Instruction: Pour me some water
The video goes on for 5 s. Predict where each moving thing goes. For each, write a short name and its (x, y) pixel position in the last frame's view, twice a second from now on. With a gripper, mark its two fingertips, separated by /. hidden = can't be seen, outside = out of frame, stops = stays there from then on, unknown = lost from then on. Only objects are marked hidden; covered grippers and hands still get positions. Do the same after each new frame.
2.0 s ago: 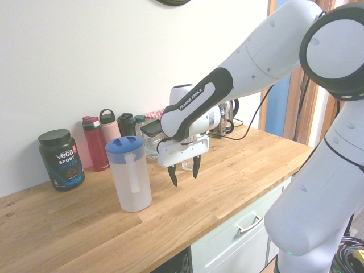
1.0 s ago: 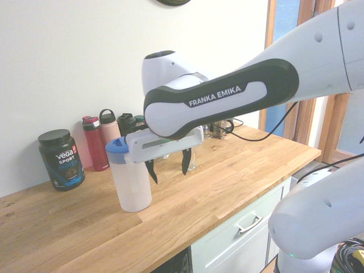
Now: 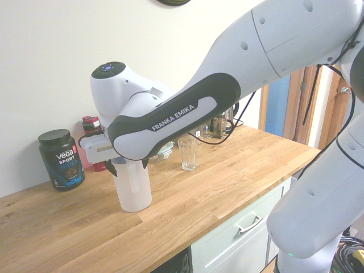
translucent pitcher with blue lid: (130, 173) (130, 173) (129, 173) (134, 172) (146, 169) (177, 162) (216, 151) (226, 137) (223, 129) (219, 123) (218, 129)
robot gripper: (117, 176)/(144, 168) (119, 176)/(140, 171) (122, 175)/(136, 172) (132, 171)/(142, 168) (149, 164)/(159, 158) (188, 155)/(194, 150) (232, 140)/(235, 137) (242, 126)/(243, 124) (237, 118)/(238, 116) (230, 112)/(231, 110) (226, 117)/(228, 114)

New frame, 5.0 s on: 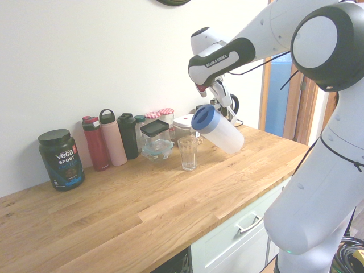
translucent pitcher with blue lid: (218, 129) (216, 128) (218, 129) (211, 125) (216, 116) (223, 124) (218, 127) (194, 131) (160, 144) (131, 159) (125, 164)
robot gripper: (226, 117)/(228, 114) (225, 119)/(227, 117) (228, 121)/(230, 118) (222, 116)/(224, 113) (229, 105)/(231, 103) (237, 115)/(239, 113) (233, 122)/(237, 120) (209, 130)/(215, 128) (174, 146)/(180, 143) (141, 163)/(147, 160) (130, 168)/(138, 165)

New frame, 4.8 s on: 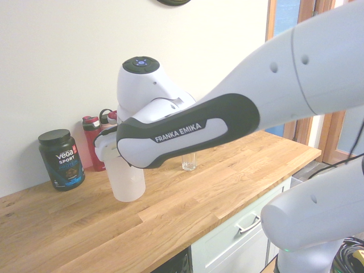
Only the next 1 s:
translucent pitcher with blue lid: (123, 163) (127, 167) (128, 171)

